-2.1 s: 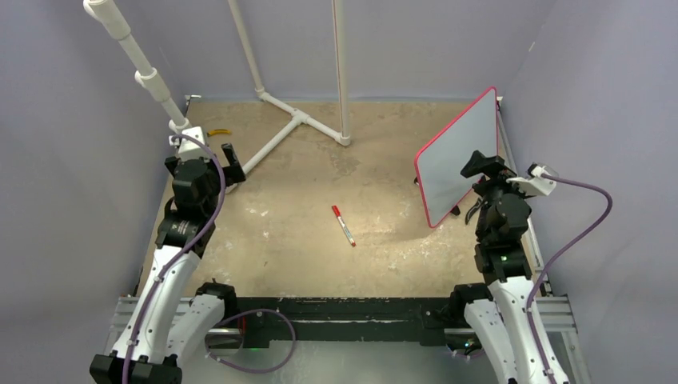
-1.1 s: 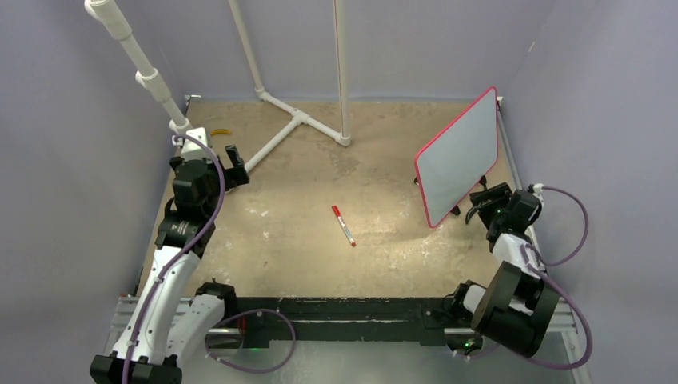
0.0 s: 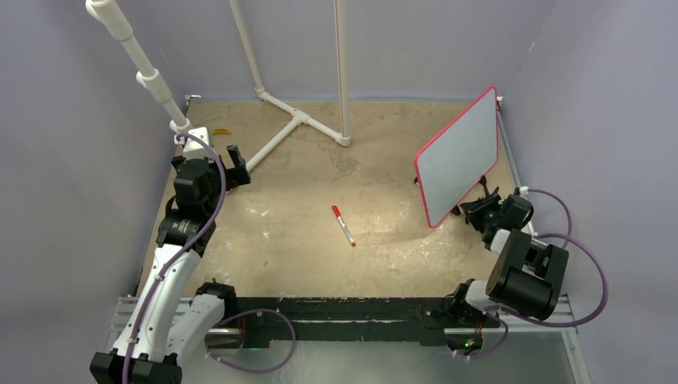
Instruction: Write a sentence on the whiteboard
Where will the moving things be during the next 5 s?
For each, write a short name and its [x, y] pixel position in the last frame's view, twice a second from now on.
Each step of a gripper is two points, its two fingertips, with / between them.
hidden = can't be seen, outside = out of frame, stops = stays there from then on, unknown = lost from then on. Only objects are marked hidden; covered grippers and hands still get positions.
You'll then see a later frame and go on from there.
black-handled pliers: [478, 209] [478, 209] hidden [499, 214] stops
robot's left gripper: [207, 167]/[243, 160] [207, 167]/[243, 160] [208, 167]/[243, 160] [208, 167]/[244, 160] [210, 167]/[245, 161] [210, 167]/[246, 161] [210, 167]/[246, 161] [210, 167]/[246, 161] [210, 167]/[246, 161] [210, 167]/[246, 161] [243, 168]/[274, 172]
robot's right gripper: [463, 203]/[466, 209] [460, 205]/[463, 209] [449, 204]/[452, 208] [433, 203]/[437, 207] [435, 200]/[443, 207] [426, 202]/[437, 209] [424, 202]/[430, 206] [412, 204]/[419, 207] [402, 202]/[408, 204] [397, 201]/[409, 206] [375, 207]/[392, 209]

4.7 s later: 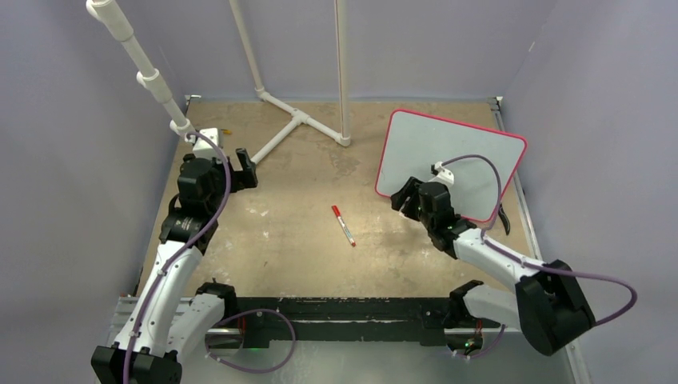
white marker pen: [344, 227] [344, 227] [344, 227] [345, 227] [348, 230] [352, 247] [354, 265] [353, 268] [357, 265] [359, 261] hidden
red marker cap: [336, 211] [336, 211] [336, 211] [337, 211] [337, 213] [334, 231] [333, 246] hidden hidden hidden hidden
robot's left gripper: [220, 167]/[254, 164] [262, 171]/[290, 180] [274, 174]/[299, 186] [282, 178]/[305, 192] [318, 209]/[332, 234] [328, 231]/[337, 263] [332, 241]/[338, 273] [336, 265]/[336, 268] stops
robot's right gripper: [392, 196]/[408, 203] [354, 220]/[370, 220] [339, 236]/[353, 233] [348, 234]/[348, 234] [353, 228]/[353, 228] [360, 257]/[360, 257] [359, 268]/[359, 268] [357, 266]/[357, 266] [350, 264]/[356, 256] [345, 267]/[351, 260] [345, 267]/[350, 262]

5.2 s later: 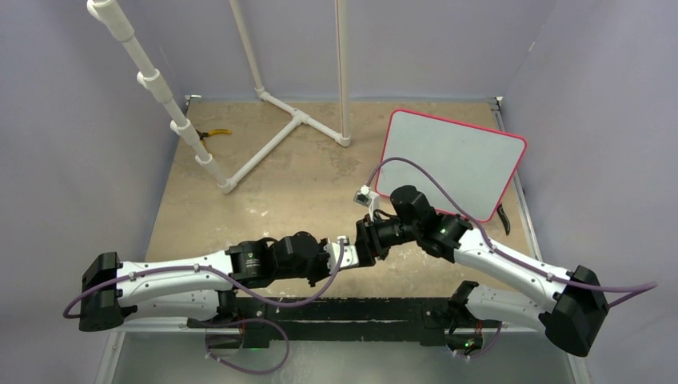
white marker pen: hidden hidden hidden hidden [364, 251] [370, 243] [381, 226] [391, 207] [396, 192] [400, 183] [402, 180]
robot's left gripper: [340, 264]/[340, 268] [341, 265]/[342, 268] [342, 265]/[343, 269] [340, 259]/[344, 277] [342, 268]/[343, 272] [350, 252]/[351, 256] [335, 249]/[336, 253] [319, 224]/[322, 228] [310, 220]/[313, 221] [311, 234]/[314, 235] [299, 228]/[326, 235]
robot's right gripper: [344, 265]/[349, 260] [344, 263]/[348, 258] [346, 260]/[347, 259] [350, 262]/[350, 261] [350, 258]/[351, 257] [359, 243]/[360, 242] [373, 216]/[373, 215] [386, 202]/[388, 202] [388, 169]/[389, 169] [397, 176]/[398, 176] [399, 174]/[401, 174]

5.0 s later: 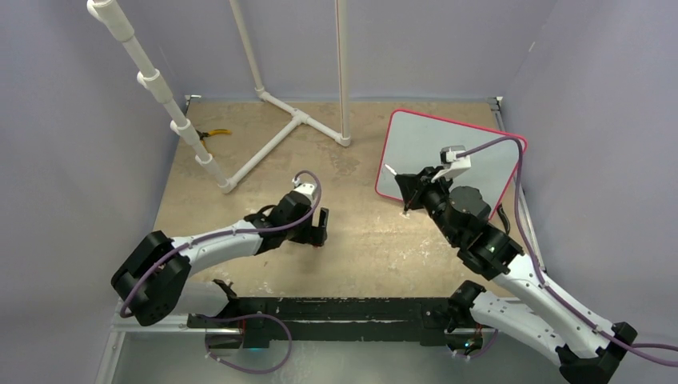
white marker pen: [402, 180] [409, 169] [415, 145] stops
robot's left gripper: [299, 229]/[325, 235] [308, 164]/[334, 174] [317, 166]/[335, 175] [360, 162]/[372, 171] [373, 158]/[381, 165] [379, 166]/[385, 171] [380, 169]/[383, 172] stops
robot's right gripper: [399, 174]/[401, 174] [405, 159]/[407, 159] [411, 135]/[412, 135] [410, 134]/[412, 134] [410, 134]/[411, 134] [409, 134]/[410, 134] [409, 133]/[410, 133] [411, 134]/[413, 134] stops

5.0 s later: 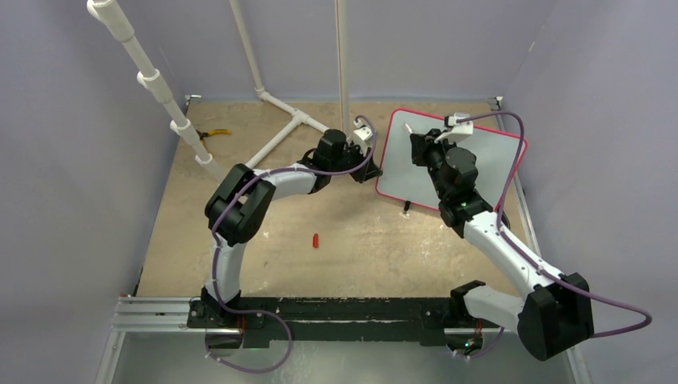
white marker pen: [416, 143] [416, 144] [416, 147] [418, 149] [421, 147] [423, 146] [421, 147] [419, 151] [418, 156] [419, 158] [424, 155]
robot's right gripper: [414, 133]/[416, 134] [412, 135]/[414, 135] [414, 140]/[415, 140] [418, 138]/[419, 138] [418, 138]/[420, 138] [421, 137]/[423, 137] [418, 139]/[419, 139] [413, 142]/[414, 142] [413, 145]/[414, 146] [415, 149]/[416, 149] [420, 147]/[422, 147]

